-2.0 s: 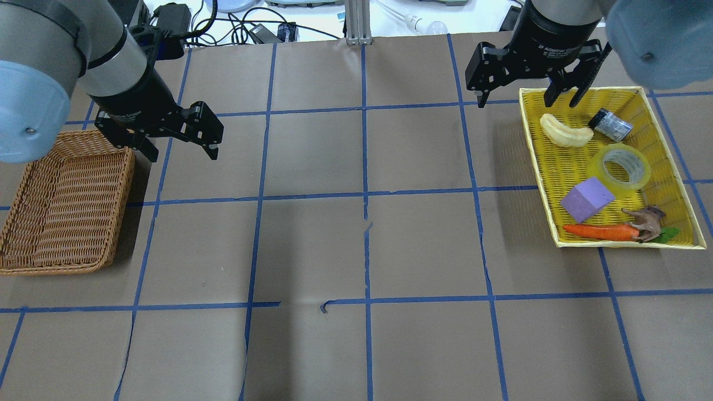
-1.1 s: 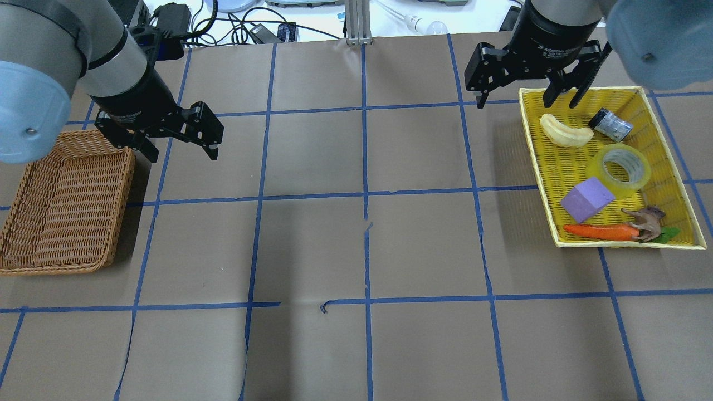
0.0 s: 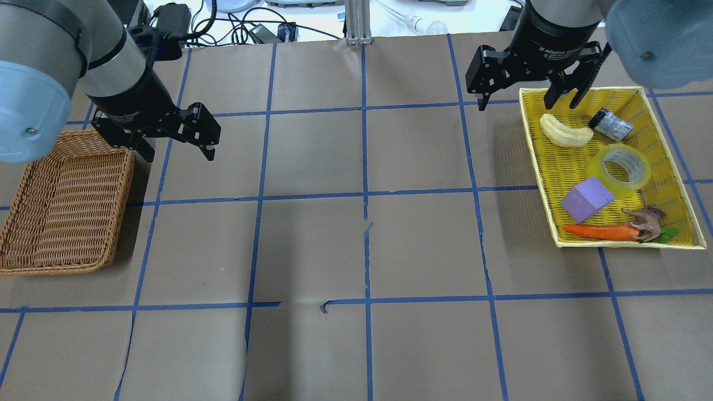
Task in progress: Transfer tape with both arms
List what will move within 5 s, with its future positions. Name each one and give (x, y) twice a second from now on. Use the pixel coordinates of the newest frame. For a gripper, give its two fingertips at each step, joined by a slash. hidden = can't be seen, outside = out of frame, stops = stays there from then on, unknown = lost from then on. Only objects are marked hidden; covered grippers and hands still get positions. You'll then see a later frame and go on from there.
yellow tape roll: (621, 169) (621, 169) (621, 169) (621, 169) (621, 169) (621, 169) (621, 169) (609, 155) (592, 135) (576, 115) (457, 117)
robot's right gripper: (483, 105)/(544, 104) (484, 104)/(545, 101) (487, 102)/(546, 95) (518, 102)/(568, 84) (603, 126)/(636, 103) (635, 159)/(653, 130) (629, 165)/(641, 143) (628, 160)/(633, 153) (637, 140)/(642, 134) (597, 102)/(604, 97) (473, 109)/(481, 106)

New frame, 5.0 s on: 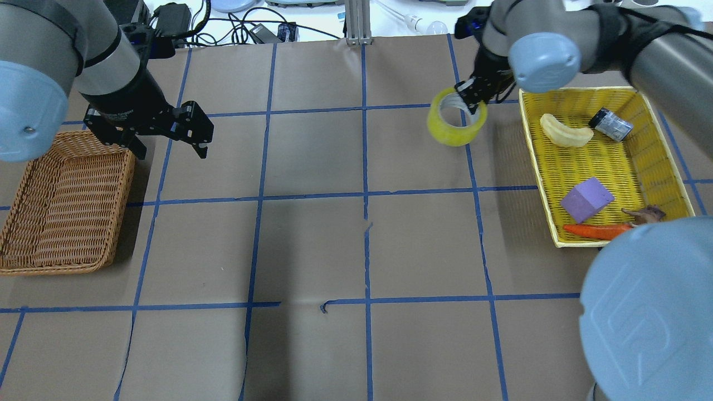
yellow tape roll: (457, 117) (370, 148) (359, 155) stops
robot's left gripper: (146, 155)/(202, 153) (146, 154)/(202, 153) (146, 154)/(202, 152) (146, 154)/(202, 153) (148, 155)/(203, 153) (155, 137)/(208, 133) (216, 116)/(262, 107) (278, 116)/(318, 104) (312, 143)/(348, 132) (324, 159)/(359, 150) (327, 164)/(358, 156)
robot's right gripper: (473, 109)/(481, 106) (387, 144)/(395, 142) (376, 148)/(385, 146) (372, 149)/(390, 145) (378, 117)/(419, 109) (455, 87)/(508, 80) (482, 106)/(542, 100) (483, 112)/(543, 106) stops

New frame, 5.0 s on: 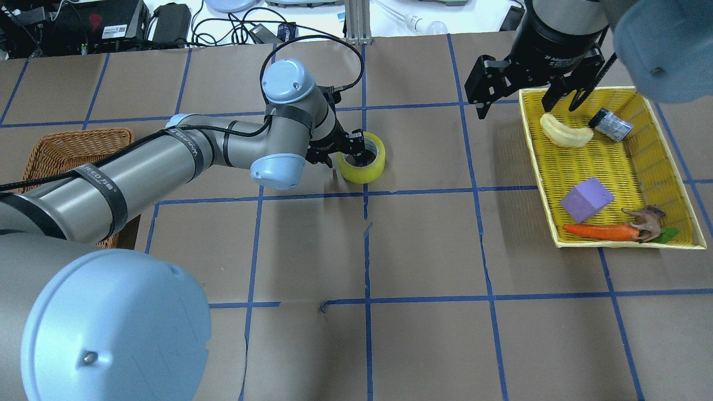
yellow tape roll: (361, 157) (340, 139) (319, 120) (248, 129) (157, 148) (65, 168) (57, 189) (63, 207) stops
robot's left gripper: (327, 164)/(358, 156) (338, 156)/(347, 154) (310, 131)/(319, 128) (210, 105)/(220, 104) (91, 115)/(102, 114) (27, 163)/(37, 163) (27, 190)/(36, 190) (17, 190)/(38, 189) outside/(30, 180) outside/(21, 155) (44, 127)/(103, 117)

